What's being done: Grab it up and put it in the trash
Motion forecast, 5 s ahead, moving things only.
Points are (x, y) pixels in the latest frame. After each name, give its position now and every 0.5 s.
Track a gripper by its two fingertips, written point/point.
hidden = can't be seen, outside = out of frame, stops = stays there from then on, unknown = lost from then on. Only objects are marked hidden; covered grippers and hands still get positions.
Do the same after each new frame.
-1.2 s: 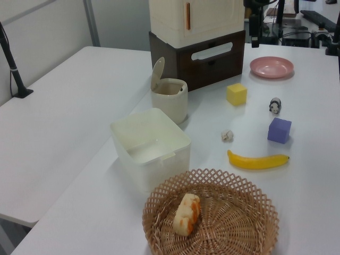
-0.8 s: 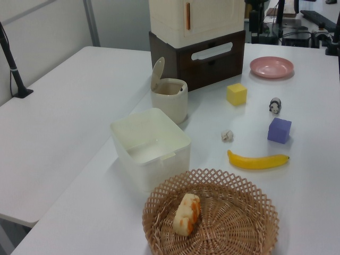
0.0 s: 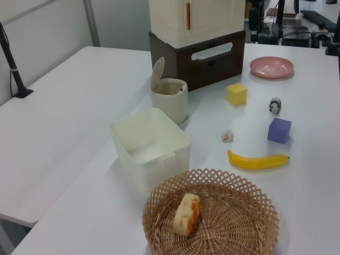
crumpled white paper ball: (227, 136) (227, 136) (227, 136) (227, 136) (227, 136) (227, 136) (227, 136) (227, 136) (224, 133) (213, 111) (194, 75)
gripper: (259, 33)/(255, 42) (259, 33)/(254, 42) (258, 34)/(253, 42) (252, 37)/(248, 46) (249, 46)/(248, 55) (249, 72)/(250, 83) (238, 108)/(237, 122) (233, 127)/(231, 140) (229, 132)/(228, 137) (220, 122)/(219, 125) (201, 70)/(199, 73)

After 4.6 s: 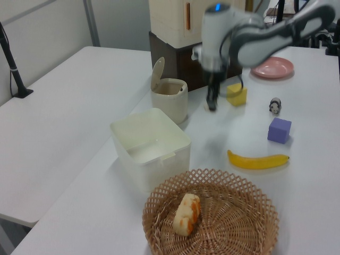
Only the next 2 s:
crumpled white paper ball: (210, 106) (191, 68) hidden hidden hidden
gripper: (214, 108)/(213, 111) (195, 69)/(193, 72) (185, 69)/(174, 78) (205, 57)/(191, 69) (245, 50)/(235, 62)

